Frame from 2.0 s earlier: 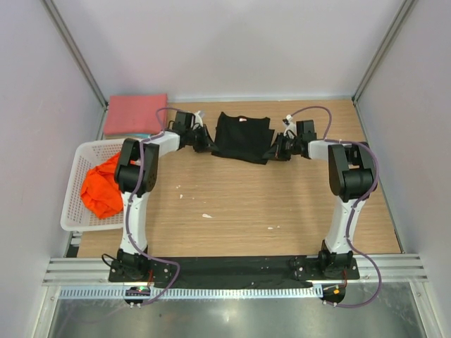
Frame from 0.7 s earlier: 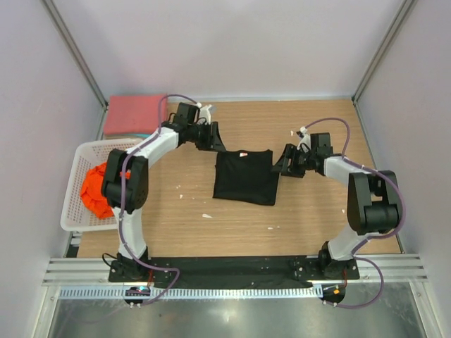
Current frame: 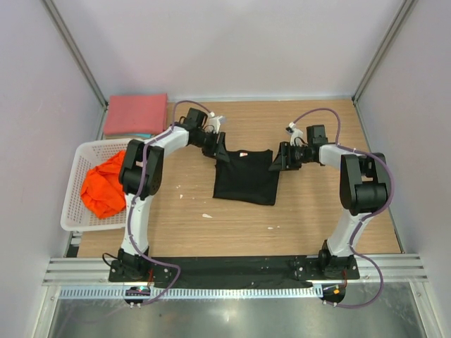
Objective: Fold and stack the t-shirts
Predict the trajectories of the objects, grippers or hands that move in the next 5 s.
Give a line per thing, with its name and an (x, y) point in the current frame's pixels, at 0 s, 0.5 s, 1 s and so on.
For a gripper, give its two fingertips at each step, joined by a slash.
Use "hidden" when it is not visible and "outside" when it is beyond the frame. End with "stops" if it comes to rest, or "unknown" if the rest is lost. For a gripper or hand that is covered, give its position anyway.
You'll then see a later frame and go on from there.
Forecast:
black t-shirt: (246, 177) (246, 177) (243, 173) (243, 160) (241, 150) (238, 143) (235, 136) (235, 133) (235, 132) (235, 131) (235, 135)
robot's left gripper: (225, 160)/(230, 161) (228, 161)/(228, 161) (225, 152)/(225, 152) (220, 138)/(220, 138) (214, 127)/(214, 127) (211, 122)/(212, 121) (205, 120)/(211, 119) (212, 124)/(218, 122) (210, 122)/(216, 119) (204, 132)/(212, 130) (206, 146)/(211, 145)
robot's right gripper: (270, 169)/(277, 169) (271, 169)/(271, 169) (270, 161)/(270, 161) (268, 143)/(268, 143) (258, 123)/(258, 123) (254, 122)/(254, 121) (257, 116)/(264, 115) (259, 117)/(262, 117) (261, 117)/(268, 118) (256, 130)/(264, 131) (251, 148)/(258, 148)

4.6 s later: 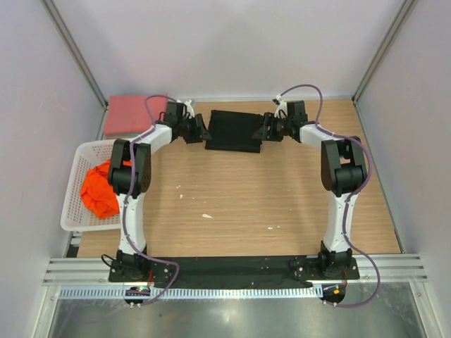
black t-shirt: (235, 131) (235, 136) (236, 145) (237, 151) (239, 153) (240, 153) (240, 153) (241, 154) (232, 151) (220, 148) (187, 131)
robot's left gripper: (203, 140)/(211, 138) (208, 147)/(210, 146) (208, 165)/(210, 164) (209, 144)/(213, 143) (221, 137)/(224, 136) (213, 133)/(220, 131) (213, 140)/(220, 138) (219, 139)/(224, 138) (221, 140)/(221, 140) (203, 128)/(203, 128) (171, 102)/(171, 102)
robot's right gripper: (253, 137)/(261, 138) (252, 149)/(258, 150) (262, 168)/(262, 168) (265, 173)/(265, 173) (265, 173)/(265, 173) (263, 172)/(270, 172) (261, 158)/(270, 158) (261, 159)/(270, 159) (261, 160)/(271, 160) (261, 158)/(270, 158) (256, 155)/(265, 155)

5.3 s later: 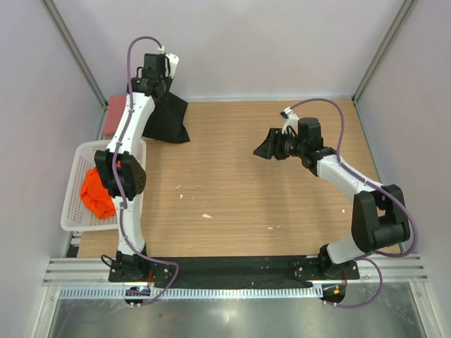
black t-shirt: (163, 118) (152, 115) (137, 106) (138, 110) (139, 112) (139, 112) (139, 112) (139, 112) (138, 112) (137, 113) (134, 114)
robot's left gripper: (158, 95)/(158, 95) (141, 92)/(141, 92) (115, 79)/(115, 79) (107, 93)/(122, 93) (113, 105)/(123, 104) (100, 129)/(107, 124) (111, 127)/(117, 121) (112, 128)/(117, 123) (114, 125)/(115, 125) (111, 126)/(111, 126) (107, 130)/(107, 130)
robot's right gripper: (254, 152)/(263, 152) (253, 149)/(262, 148) (248, 151)/(257, 150) (247, 152)/(256, 151) (243, 154)/(252, 152) stops

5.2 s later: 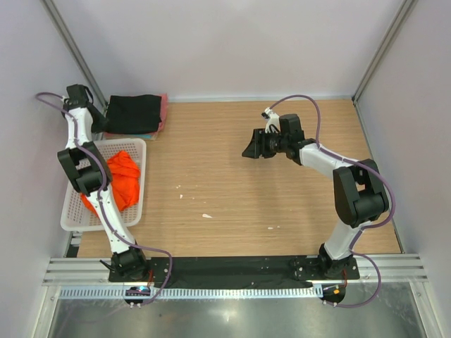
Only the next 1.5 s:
robot's left gripper: (105, 130)/(105, 130) (104, 126)/(110, 122) (172, 125)/(179, 124) (192, 162)/(210, 165)
robot's right gripper: (243, 155)/(252, 153) (244, 155)/(254, 154) (260, 144)/(281, 145) (279, 161)/(302, 166)

